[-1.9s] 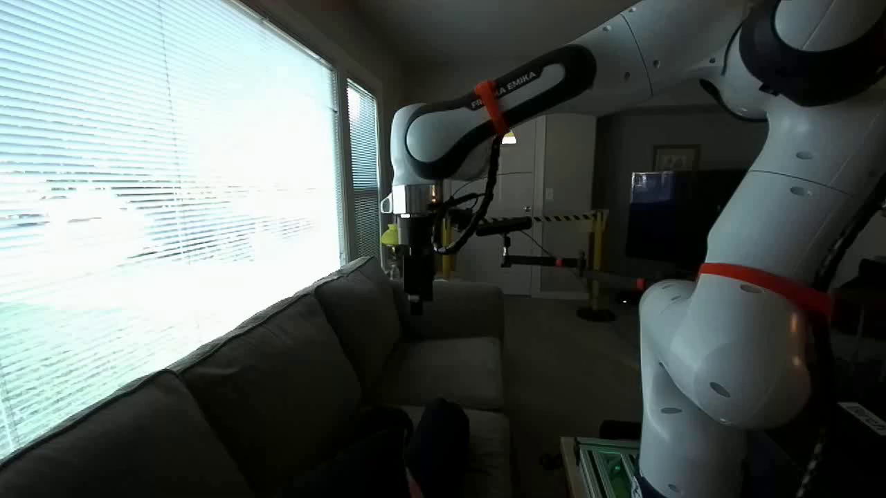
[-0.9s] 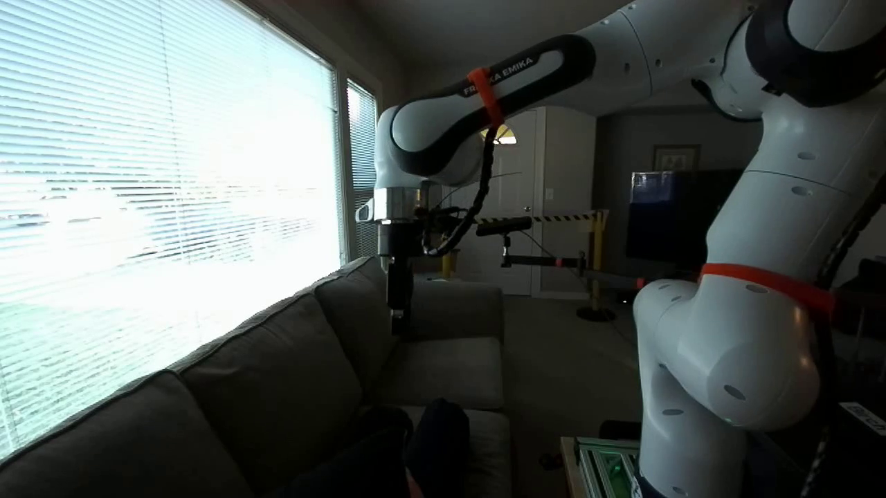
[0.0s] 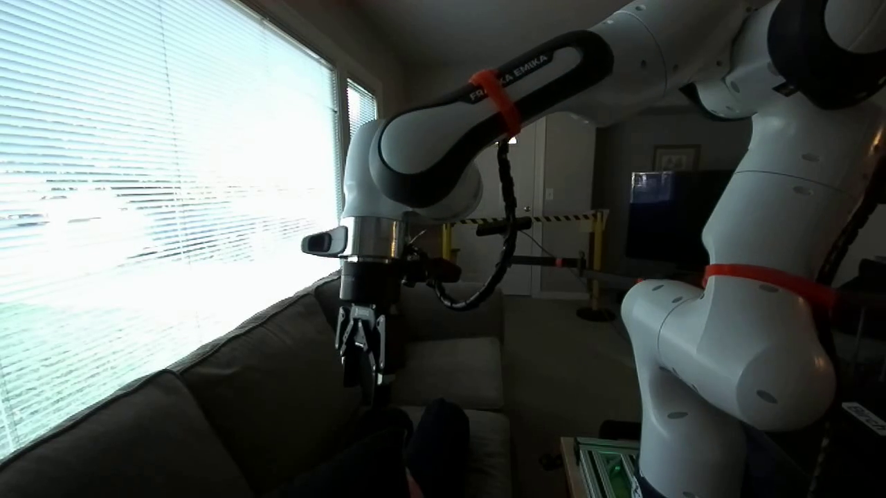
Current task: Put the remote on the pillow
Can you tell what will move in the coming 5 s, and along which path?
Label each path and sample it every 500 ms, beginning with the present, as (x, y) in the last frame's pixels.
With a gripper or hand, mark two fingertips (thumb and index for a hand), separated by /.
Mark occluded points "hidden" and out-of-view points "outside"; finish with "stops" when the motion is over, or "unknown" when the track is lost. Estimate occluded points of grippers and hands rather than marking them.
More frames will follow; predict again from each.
gripper: (352, 386)/(381, 405) (349, 386)/(378, 404) (300, 435)/(347, 464) outside outside outside outside outside outside outside outside

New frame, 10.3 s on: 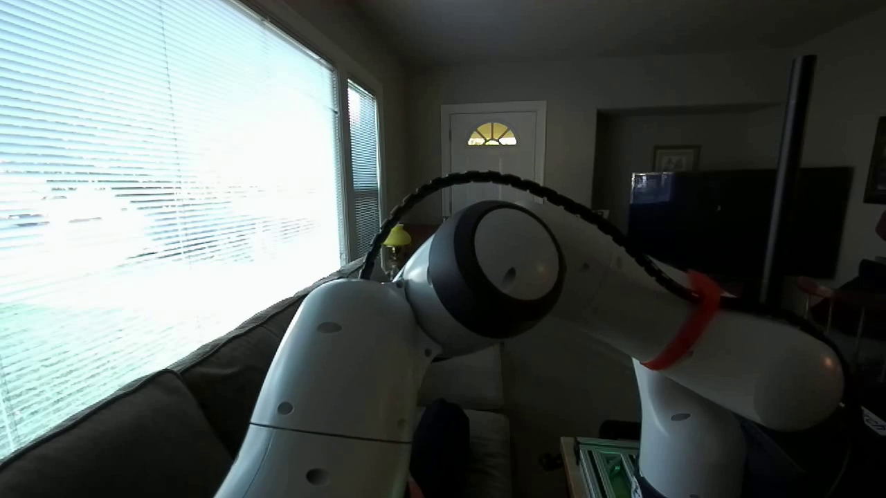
white VR controller: hidden hidden hidden hidden hidden hidden (876, 154) (853, 160) (832, 163) (820, 183) hidden
human hand: outside outside outside outside outside outside (875, 162)/(857, 167) (855, 165)/(832, 172) (840, 169)/(825, 177) (836, 205)/(824, 212) (826, 218)/(815, 224)

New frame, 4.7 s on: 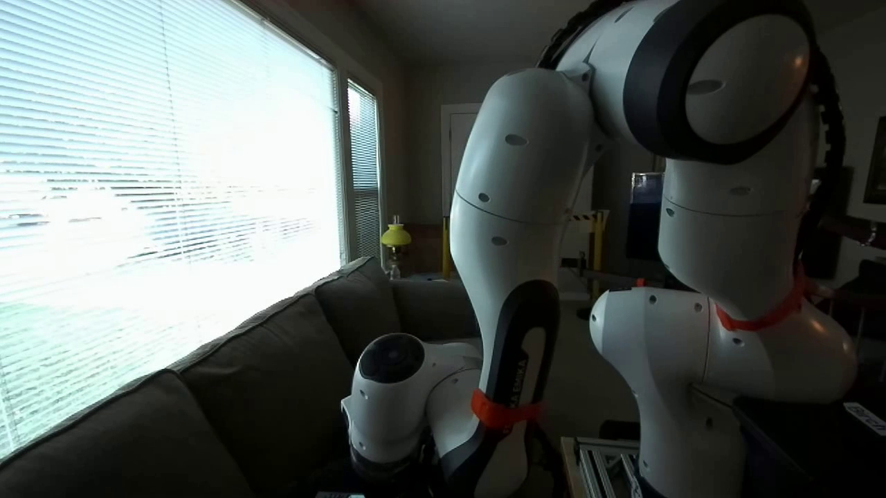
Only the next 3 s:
white VR controller: hidden hidden (810, 174) (813, 163) (815, 147) (821, 136) (829, 129)
human hand: (832, 219)/(820, 224) (822, 218)/(810, 224) (816, 195)/(804, 203) (820, 167)/(806, 177) (825, 152)/(808, 165) (832, 141)/(811, 152) (840, 134)/(814, 145)
gripper: outside outside (394, 492)/outside (374, 479)/outside (349, 472)/outside (344, 475)/outside (365, 479)/outside

